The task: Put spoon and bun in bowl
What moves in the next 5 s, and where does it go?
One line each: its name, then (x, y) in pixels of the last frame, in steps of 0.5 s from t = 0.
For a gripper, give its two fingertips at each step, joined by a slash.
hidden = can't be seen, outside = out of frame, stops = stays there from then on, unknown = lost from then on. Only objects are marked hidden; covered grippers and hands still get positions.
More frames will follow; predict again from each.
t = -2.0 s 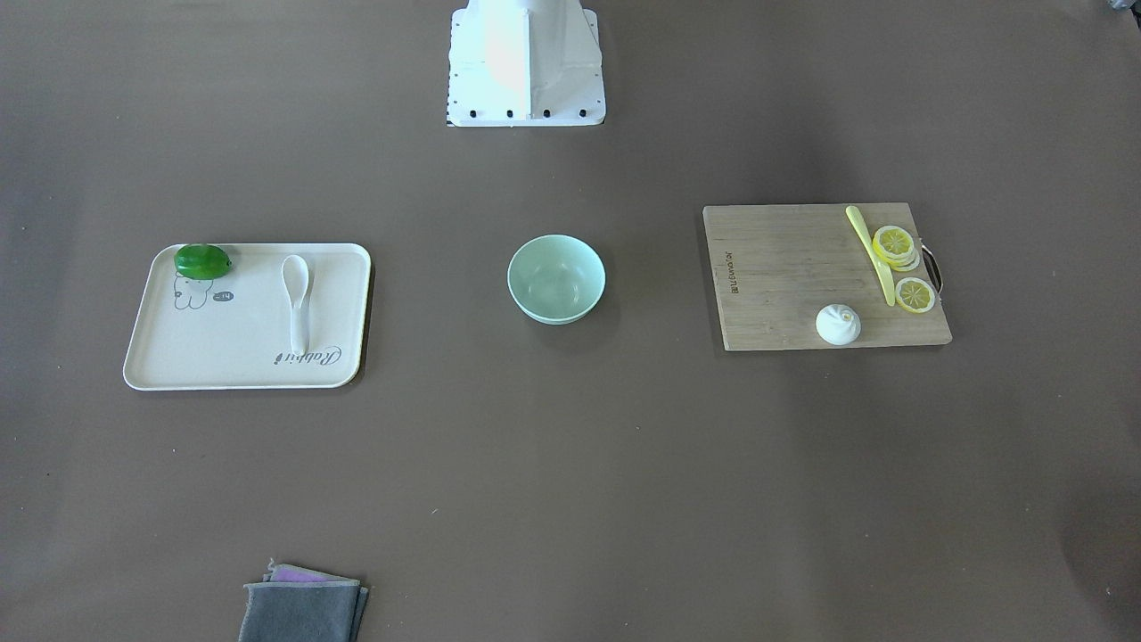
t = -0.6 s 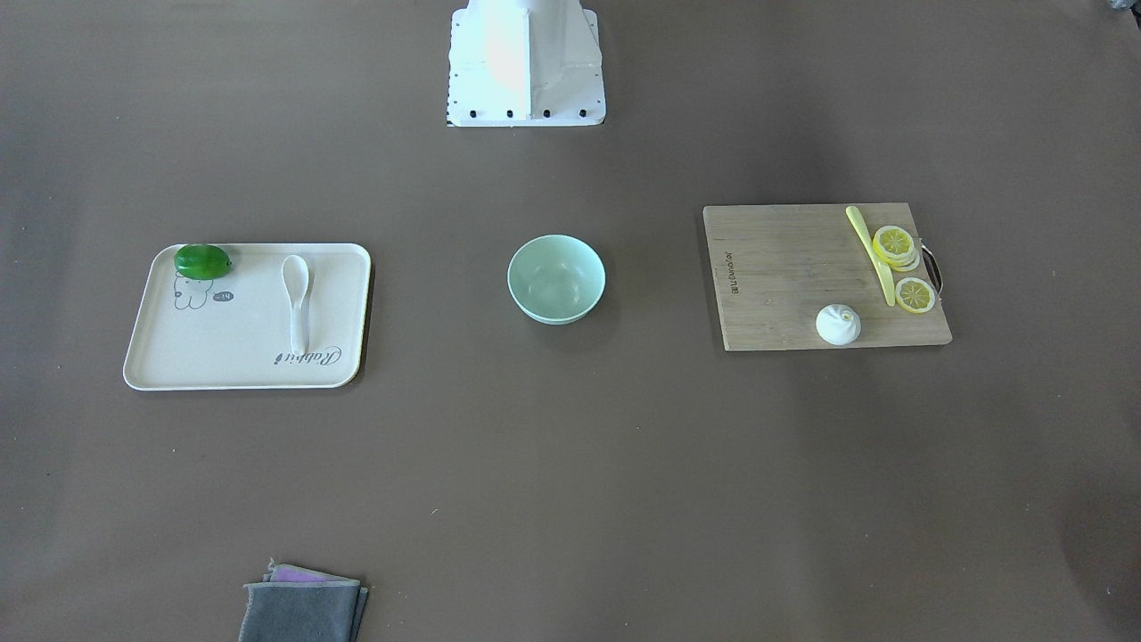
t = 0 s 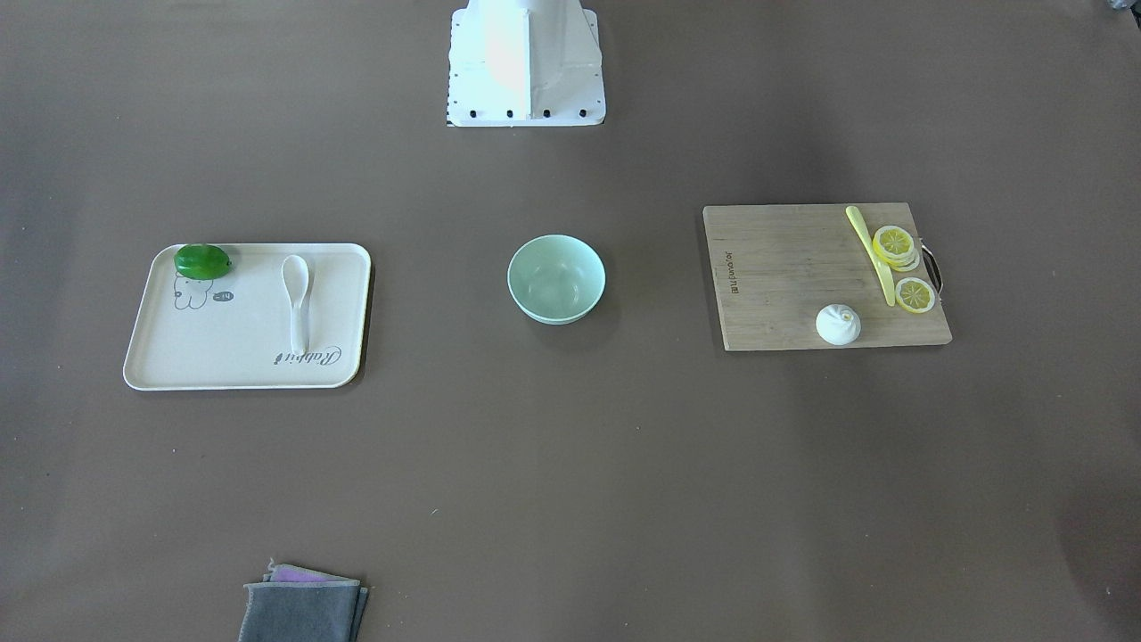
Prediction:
white spoon: (296, 300) (296, 300) (296, 300) (296, 300) (296, 300) (296, 300) (296, 300) (296, 301) (296, 303) (305, 303) (335, 299)
robot's left gripper: outside outside outside/(1121, 230) (1055, 302)/(984, 275) (969, 322)/(902, 295) (918, 324)/(854, 295) (892, 329)/(828, 299) (889, 330)/(826, 300) (890, 332)/(827, 303) (888, 334)/(826, 307) (875, 329)/(816, 304)
robot's right gripper: outside outside outside (81, 283)/(8, 307) (184, 302)/(111, 320) (272, 303)/(205, 319) (316, 320)/(253, 334) (323, 318)/(272, 327) (307, 321)/(296, 323) (319, 325)/(308, 327) (358, 321)/(346, 323)

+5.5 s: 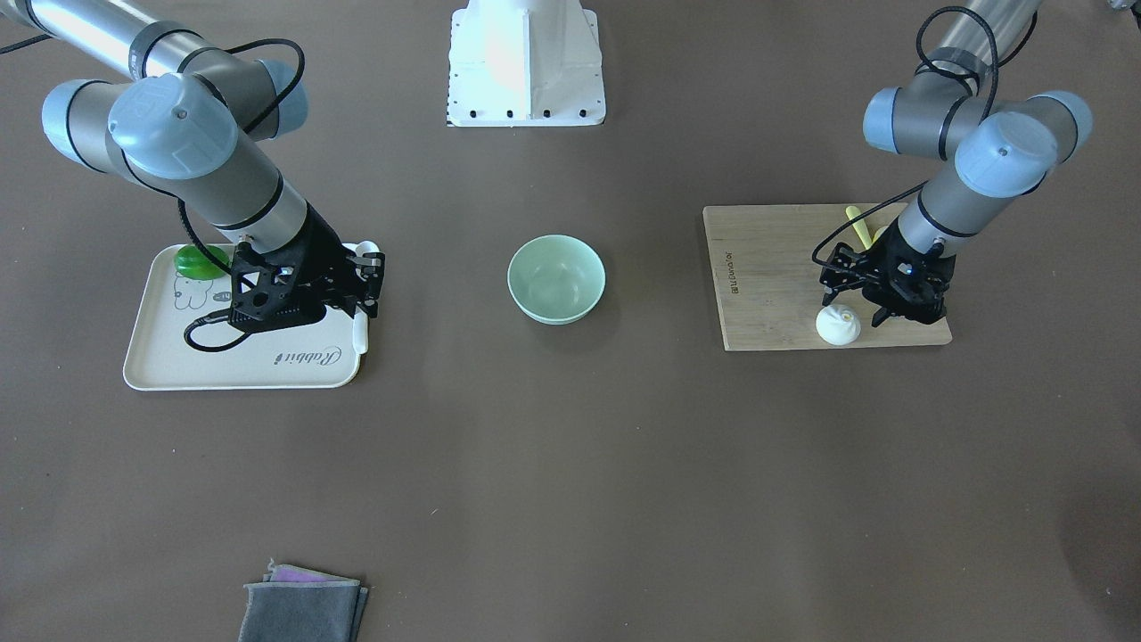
white spoon: (364, 294) (401, 286) (439, 282) (481, 288) (523, 293) (555, 298) stops
white bun: (838, 323) (834, 328) (823, 332) (800, 335) (776, 337) (741, 332) (670, 303) (599, 273) (553, 266) (544, 280) (544, 280)
robot's left gripper: (873, 323)/(825, 302) (843, 314)/(837, 311) (834, 324)/(830, 323) (795, 326)/(792, 325) (777, 326)/(774, 325) (758, 323)/(756, 322) (675, 298)/(673, 297) (594, 257)/(591, 256) (564, 242)/(545, 233) (607, 256)/(547, 233) (757, 274)/(686, 250)
robot's right gripper: (375, 312)/(363, 314) (403, 305)/(390, 307) (457, 295)/(444, 297) (525, 293)/(513, 294) (555, 288)/(543, 289) (568, 291)/(540, 293) (542, 300)/(475, 303) (411, 320)/(342, 328) (324, 321)/(253, 332) (225, 311)/(151, 328) (44, 288)/outside

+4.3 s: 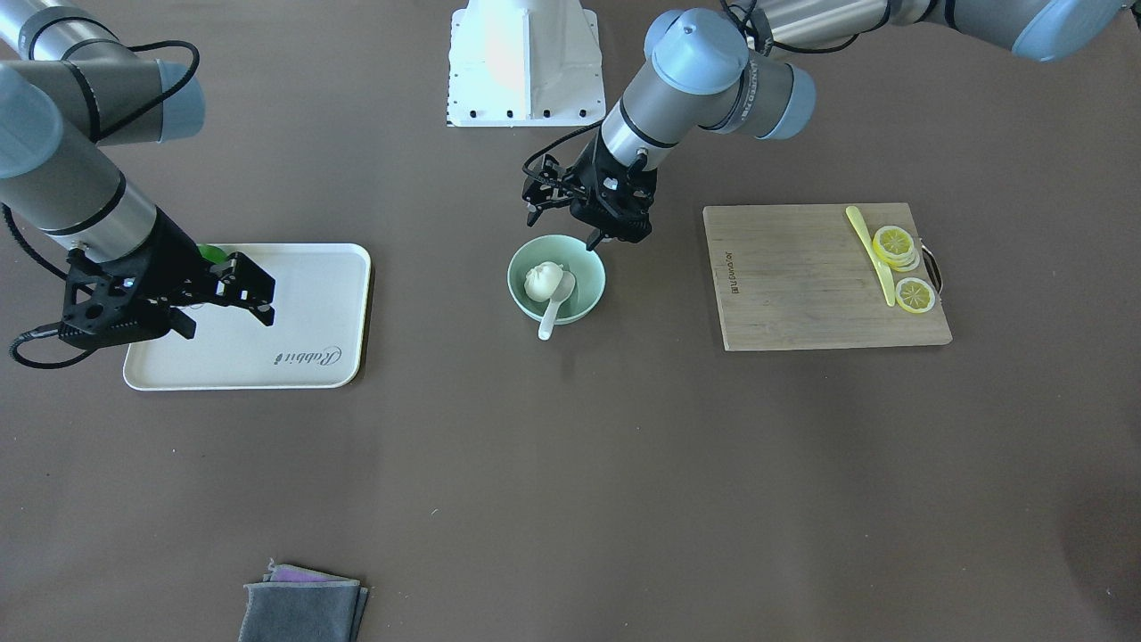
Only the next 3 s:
robot's left gripper: (583, 248)/(534, 227) (702, 275)/(636, 252) (934, 272)/(853, 255) outside outside outside outside
robot's right gripper: (268, 319)/(196, 332) (98, 295)/(20, 317) outside outside outside outside outside

